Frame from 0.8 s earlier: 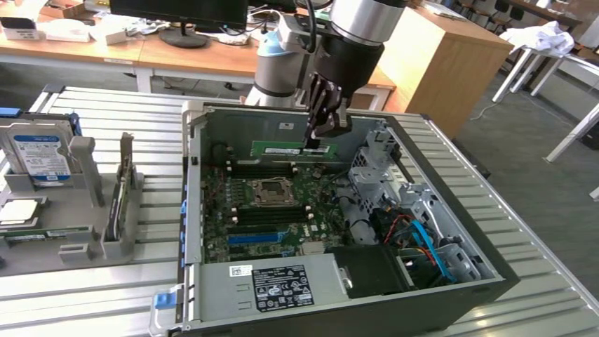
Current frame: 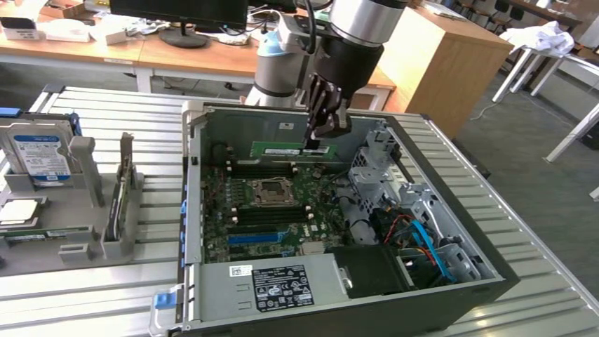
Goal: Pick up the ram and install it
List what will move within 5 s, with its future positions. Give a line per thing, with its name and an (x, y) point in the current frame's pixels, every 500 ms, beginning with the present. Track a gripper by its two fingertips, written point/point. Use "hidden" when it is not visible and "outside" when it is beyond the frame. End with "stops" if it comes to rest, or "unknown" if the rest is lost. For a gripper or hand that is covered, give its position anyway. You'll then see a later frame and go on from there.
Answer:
green RAM stick: (294, 150) (293, 152) (291, 156) (290, 161) (289, 164) (289, 167) (288, 170) (288, 173) (287, 176) (287, 178) (286, 181)
black robot gripper: (312, 149)/(312, 145) (310, 152)/(310, 149) (309, 156)/(309, 152) (308, 160)/(308, 156) (307, 163)/(307, 160) (306, 166)/(306, 163) (305, 169)/(305, 165) (304, 172)/(304, 168) (303, 175)/(303, 171) (302, 177)/(302, 174) (302, 180)/(302, 176)

